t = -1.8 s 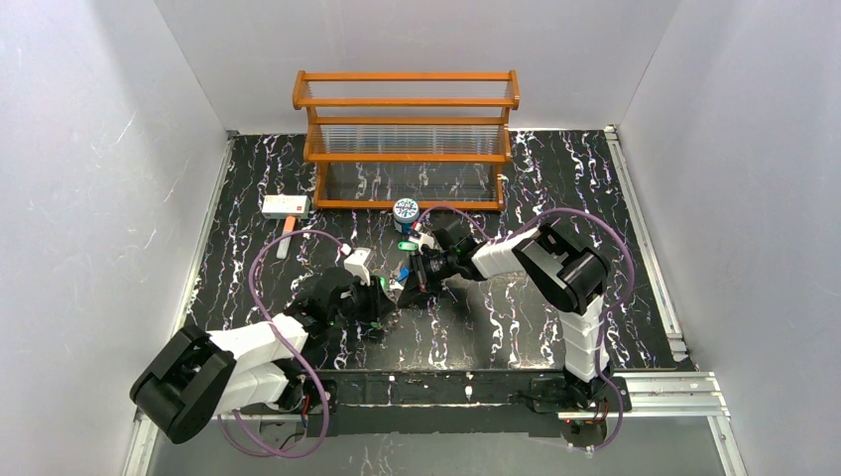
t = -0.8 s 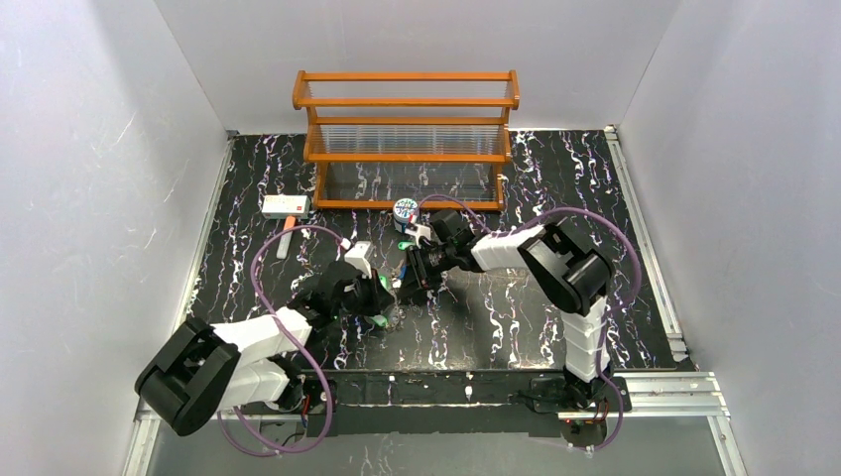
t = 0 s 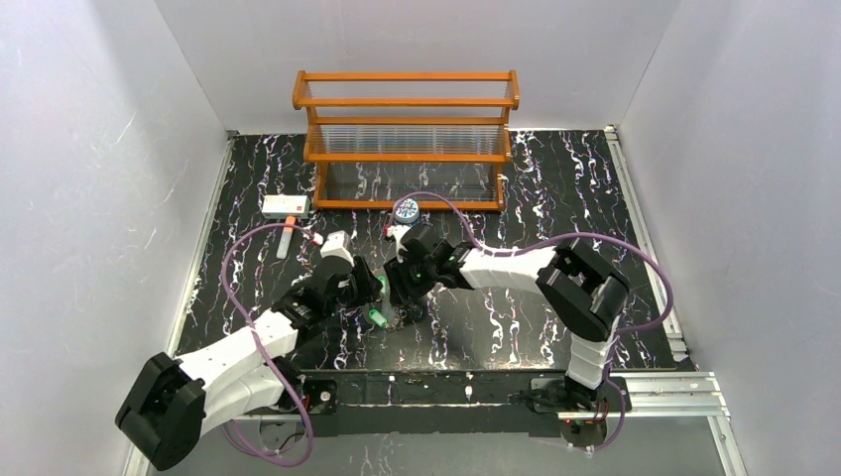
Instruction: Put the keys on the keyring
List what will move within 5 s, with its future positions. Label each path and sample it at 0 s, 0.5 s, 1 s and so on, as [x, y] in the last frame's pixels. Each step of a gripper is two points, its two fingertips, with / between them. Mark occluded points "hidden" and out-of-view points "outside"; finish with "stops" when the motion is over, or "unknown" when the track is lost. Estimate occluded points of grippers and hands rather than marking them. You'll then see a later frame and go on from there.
robot's left gripper: [366, 285]/[380, 282] [344, 294]/[369, 287] [348, 292]/[369, 287] [351, 293]/[372, 288] [361, 295]/[372, 293] [361, 289]/[369, 288] [381, 292]/[391, 291] [388, 294]/[396, 293] [386, 285]/[395, 284] [349, 273]/[367, 268] [342, 275]/[361, 270]
robot's right gripper: [392, 301]/[405, 293] [384, 299]/[396, 292] [396, 302]/[412, 293] [389, 312]/[398, 308] [379, 302]/[387, 298] [387, 294]/[387, 294] [394, 294]/[394, 294] [394, 296]/[394, 296] [395, 298]/[402, 295] [386, 304]/[400, 295] [384, 298]/[394, 291]

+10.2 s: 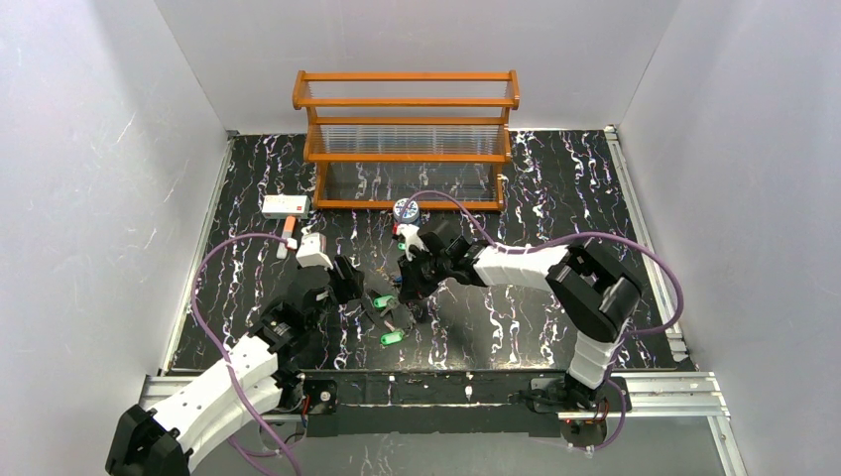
large metal keyring plate with tags: [386, 306] [390, 312] [405, 303] [407, 298] [408, 301] [405, 311] [404, 314] [405, 314] [406, 313] [413, 311] [413, 303]
key with blue tag: [397, 279] hidden hidden hidden hidden hidden hidden hidden hidden [405, 327] [414, 333]
robot's left gripper: [341, 275]/[362, 272] [348, 271]/[373, 273] [379, 276]/[393, 281] [397, 288]/[398, 288] [389, 278]/[398, 285] [399, 291]/[404, 300] [411, 296]/[414, 304] [415, 291]/[418, 296] [422, 292]/[423, 294] [418, 291]/[418, 293] [412, 291]/[413, 293]
robot's right gripper: [399, 299]/[400, 298] [402, 298]/[403, 297] [412, 288]/[412, 287] [410, 274]/[410, 274] [413, 273]/[413, 273] [415, 290]/[415, 290] [414, 291]/[414, 291] [414, 292]/[414, 292] [415, 291]/[415, 291] [420, 279]/[421, 256] [428, 280]/[428, 268]

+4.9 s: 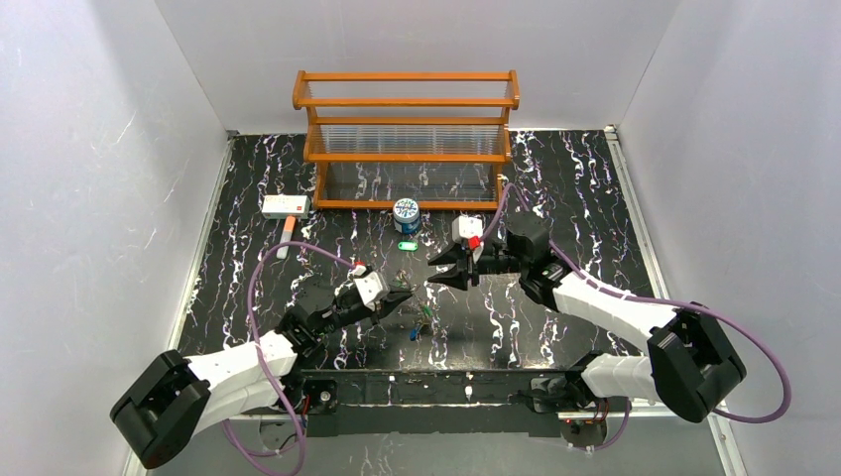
large metal keyring plate with tags: [413, 304] [415, 299] [425, 287] [436, 285] [426, 299] [426, 313] [418, 326] [412, 329] stops
key with blue tag: [414, 333] hidden hidden hidden [432, 334] [439, 338] [439, 346] [436, 347] [433, 342] stops
robot's left gripper: [412, 291]/[413, 293] [407, 280]/[408, 282] [429, 252]/[430, 253] [431, 265]/[433, 266] [423, 291]/[424, 291] [427, 295]/[429, 296] [419, 307]/[420, 309] [409, 309]/[410, 311] [404, 304]/[406, 306] stops
robot's right gripper: [427, 278]/[427, 263] [428, 283]/[429, 270] [427, 272]/[439, 245] [426, 242]/[445, 223] [425, 228]/[449, 216] [445, 239]/[466, 233] [446, 281]/[458, 275] [432, 307]/[441, 301] [416, 240]/[425, 238] stops

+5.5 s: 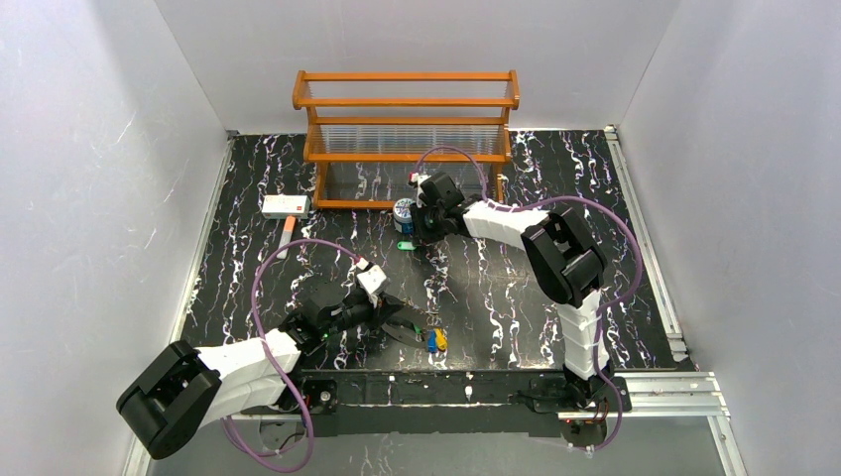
key with green tag: [409, 246] hidden [440, 255] [431, 270] [421, 287] [414, 299] [413, 302] [411, 305] [415, 305] hidden hidden
robot's right gripper: [414, 243]/[417, 242] [417, 238]/[417, 238] [438, 240]/[438, 240] [424, 272]/[424, 272] [413, 285]/[413, 285] [407, 295]/[407, 295] [400, 295]/[400, 295] [405, 296]/[405, 296] [406, 294]/[406, 294] [408, 299]/[408, 299] [414, 298]/[416, 294]

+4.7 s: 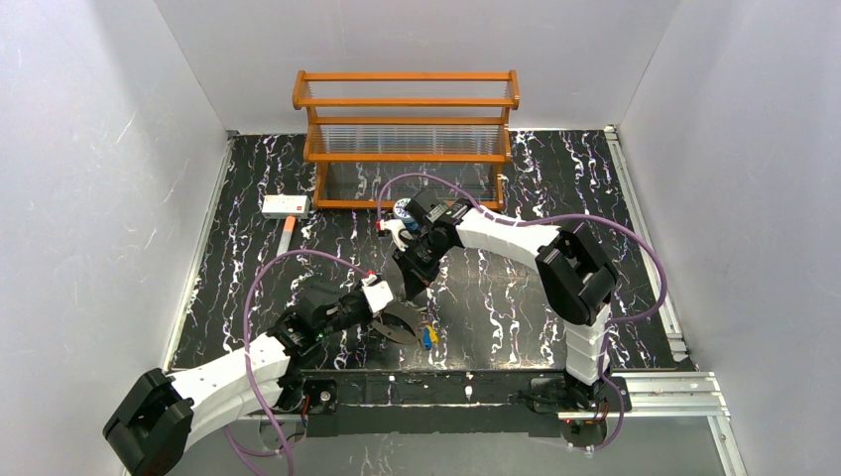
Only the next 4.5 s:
robot's right gripper: [408, 298]/[408, 298] [412, 282]/[415, 275] [418, 305]/[421, 283] [406, 297]/[406, 280] [400, 299]/[400, 286] [397, 297]/[397, 289] [397, 296]/[397, 288] [403, 279]/[405, 270] [409, 276]/[411, 268] [411, 280]/[413, 272]

